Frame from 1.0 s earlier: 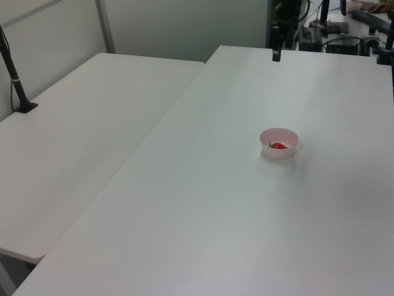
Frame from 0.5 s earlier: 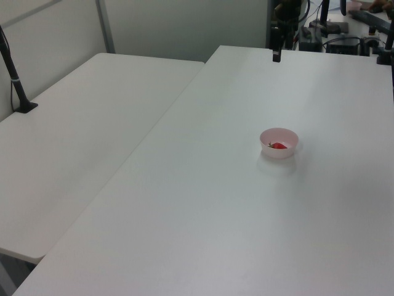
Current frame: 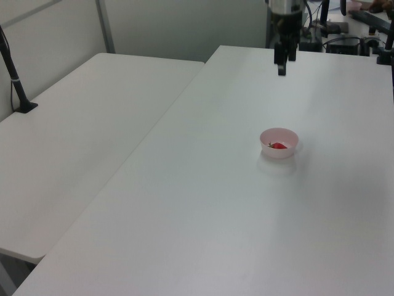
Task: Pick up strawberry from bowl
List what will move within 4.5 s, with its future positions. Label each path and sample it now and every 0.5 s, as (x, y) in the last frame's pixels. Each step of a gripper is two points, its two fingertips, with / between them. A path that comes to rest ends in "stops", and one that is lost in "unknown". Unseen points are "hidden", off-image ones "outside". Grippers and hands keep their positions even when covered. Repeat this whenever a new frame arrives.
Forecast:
red strawberry: (278, 147) (278, 147) (278, 147) (278, 147) (279, 147) (280, 145) (283, 127) (283, 105) (273, 104) (275, 95)
gripper: (291, 61)/(282, 74) (293, 106)/(289, 120) (283, 128)/(281, 141) (281, 134)/(278, 145) (281, 141)/(279, 153) (279, 146)/(277, 153) (278, 123)/(276, 130) (281, 101)/(278, 108) (280, 88)/(273, 101) (280, 56)/(272, 69)

